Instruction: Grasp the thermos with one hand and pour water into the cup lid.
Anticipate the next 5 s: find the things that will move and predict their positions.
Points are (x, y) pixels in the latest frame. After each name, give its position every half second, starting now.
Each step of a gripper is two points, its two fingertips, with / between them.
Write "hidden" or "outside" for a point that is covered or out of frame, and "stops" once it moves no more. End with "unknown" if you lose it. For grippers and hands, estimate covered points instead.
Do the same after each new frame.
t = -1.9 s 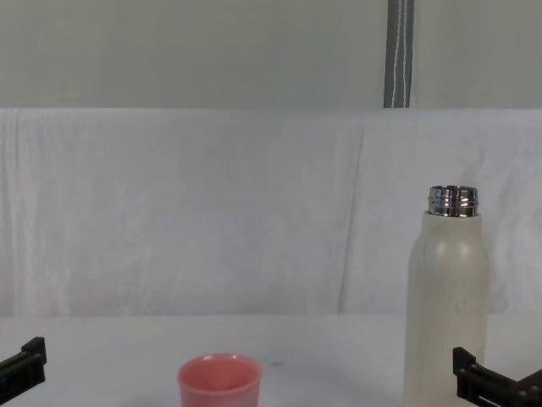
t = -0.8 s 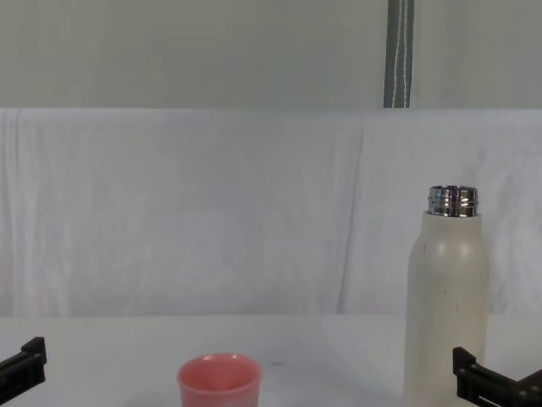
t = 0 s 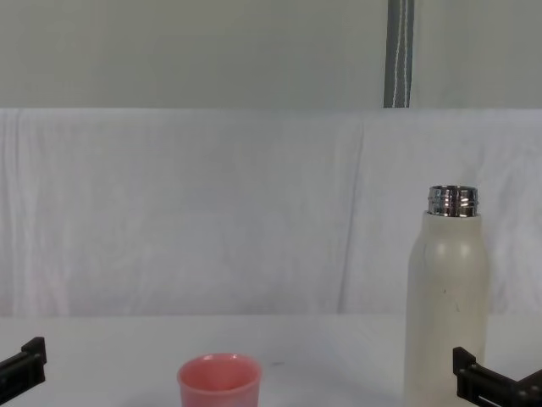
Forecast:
robot's right gripper: (455, 348)/outside (455, 348)/outside (455, 348)/outside (457, 336)/(540, 322) (446, 332)/(524, 322) (429, 328)/(504, 320) (422, 325)/(494, 318) (413, 322)/(481, 315) (405, 318)/(472, 311) (399, 316)/(464, 308) (401, 316)/(463, 309)

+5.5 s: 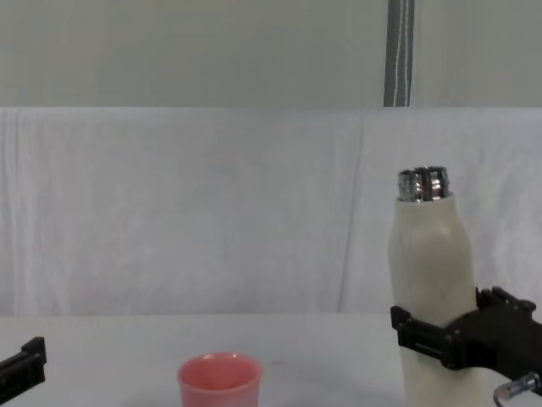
cream thermos bottle: (436, 297) (427, 253) (409, 252) (379, 285) (367, 302) (360, 314) (355, 319) (353, 314) (354, 308) (357, 304) (358, 298)
robot's right gripper: (392, 305)/(454, 285) (387, 248)/(448, 218) (372, 273)/(425, 225) (348, 316)/(388, 250) (339, 342)/(366, 267) (346, 350)/(364, 274) (344, 353)/(357, 276) (345, 347)/(352, 270) (346, 343)/(351, 265) (349, 338)/(353, 261) (351, 332)/(355, 256)

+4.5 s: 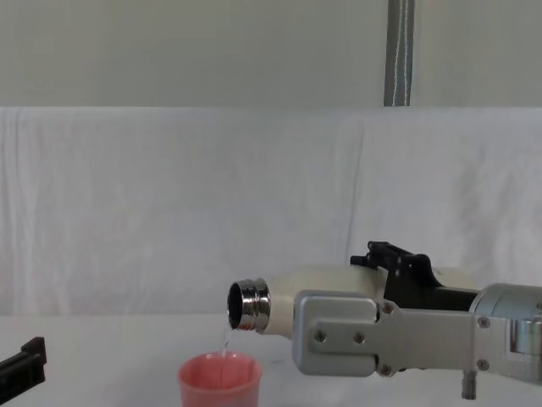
cream thermos bottle: (357, 304) (358, 298) (358, 294) (359, 291) (357, 290) (357, 289) (350, 294) (347, 287) (355, 270) (374, 250) (406, 224)
robot's right gripper: (349, 338)/(353, 261) (351, 332)/(355, 256) (351, 329)/(354, 252) (351, 327)/(355, 250) (351, 325)/(354, 248) (351, 324)/(353, 247) (342, 329)/(351, 251) (336, 325)/(353, 249) (341, 303)/(366, 228) (347, 281)/(385, 213) (367, 244)/(424, 196)

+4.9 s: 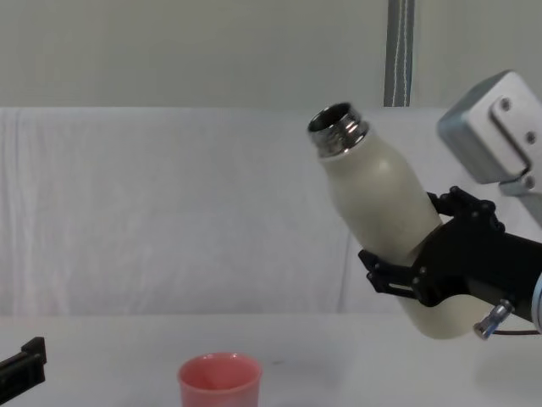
cream thermos bottle: (400, 226) (433, 218) (462, 235) (489, 255) (505, 280) (506, 295) (505, 302) (503, 306) stops
robot's right gripper: (360, 249)/(415, 197) (388, 232)/(451, 197) (418, 231)/(484, 214) (444, 250)/(510, 241) (462, 278)/(528, 271) (463, 300)/(528, 292) (458, 310)/(522, 303) (458, 312)/(522, 306) (459, 316)/(523, 310) stops

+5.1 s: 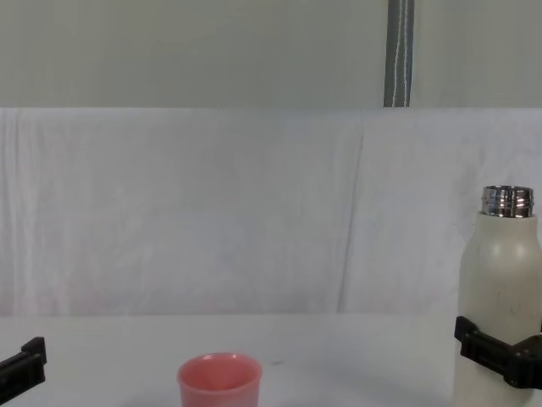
robot's right gripper: (456, 317)/(524, 310) (457, 316)/(525, 307) (472, 316)/(540, 307) (476, 318)/outside (477, 322)/outside (488, 329)/outside (483, 353)/outside (463, 369)/outside stops

